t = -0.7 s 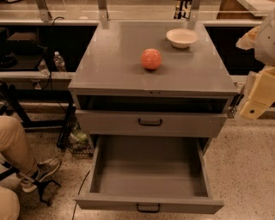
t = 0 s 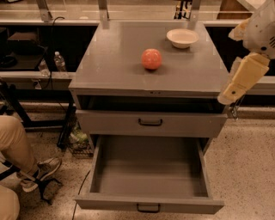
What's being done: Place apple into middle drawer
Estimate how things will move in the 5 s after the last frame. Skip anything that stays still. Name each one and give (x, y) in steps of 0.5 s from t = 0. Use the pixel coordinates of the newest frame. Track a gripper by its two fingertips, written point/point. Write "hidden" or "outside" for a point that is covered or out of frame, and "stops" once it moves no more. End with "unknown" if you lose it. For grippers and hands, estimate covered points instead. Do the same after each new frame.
robot gripper: (222, 101)/(224, 91) (198, 80)/(203, 69) (173, 58)/(181, 47) (167, 63)/(176, 51) (161, 68)/(171, 55) (151, 71)/(158, 57) (137, 70)/(145, 55) (134, 69)/(143, 55) (135, 67)/(140, 56) (138, 66)/(140, 56) (147, 66)/(148, 56)

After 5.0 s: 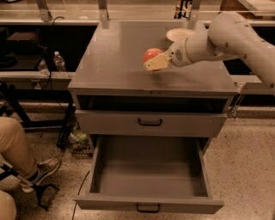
red apple: (154, 60) (168, 68) (175, 79) (177, 91) (177, 107) (177, 124) (176, 139) (174, 148) (174, 150) (174, 156) (172, 160)
robot gripper: (147, 66)/(148, 56) (161, 75)/(162, 64) (167, 86)/(168, 75) (169, 99)/(170, 87) (170, 114)/(170, 103) (170, 131)/(170, 120) (168, 145)/(169, 134) (167, 154)/(167, 144) (166, 156)/(167, 146) (166, 161)/(167, 151) (165, 165)/(166, 156)

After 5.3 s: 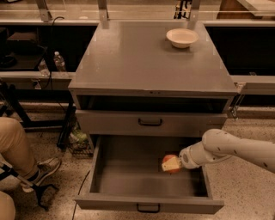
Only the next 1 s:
red apple: (171, 164) (168, 167) (165, 170)
robot gripper: (164, 168)/(165, 159) (161, 172)/(163, 162) (159, 176)/(161, 165)

